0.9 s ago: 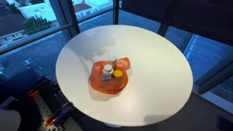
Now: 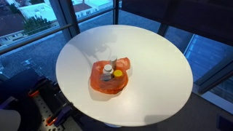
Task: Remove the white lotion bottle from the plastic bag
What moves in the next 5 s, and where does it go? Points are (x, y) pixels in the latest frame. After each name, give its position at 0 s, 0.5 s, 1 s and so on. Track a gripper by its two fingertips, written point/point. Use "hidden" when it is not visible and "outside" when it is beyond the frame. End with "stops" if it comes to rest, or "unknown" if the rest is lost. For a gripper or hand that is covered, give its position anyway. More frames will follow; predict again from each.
white lotion bottle: (113, 65) (113, 65) (113, 65) (113, 65) (113, 65) (113, 65) (113, 65) (113, 65) (113, 65) (113, 65) (112, 58)
black robot gripper: outside outside outside (92, 9)/(82, 2) (99, 18)/(89, 10) (106, 27)/(96, 17) (112, 38)/(102, 28) (115, 51)/(104, 41) (117, 60)/(105, 50) (116, 64)/(108, 57) (115, 57)/(108, 50)

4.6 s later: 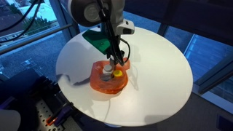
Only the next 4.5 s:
white lotion bottle: (113, 65) (112, 56) (110, 46) (109, 40) (105, 43) (102, 47) (99, 50) stops
black robot gripper: (116, 65)/(108, 58) (115, 55)/(108, 48) (113, 44)/(107, 39) (111, 37)/(106, 32) (107, 40)/(103, 35) (104, 44)/(99, 39) (103, 46)/(97, 41) (105, 46)/(96, 40) (107, 39)/(96, 33) (110, 27)/(97, 21)

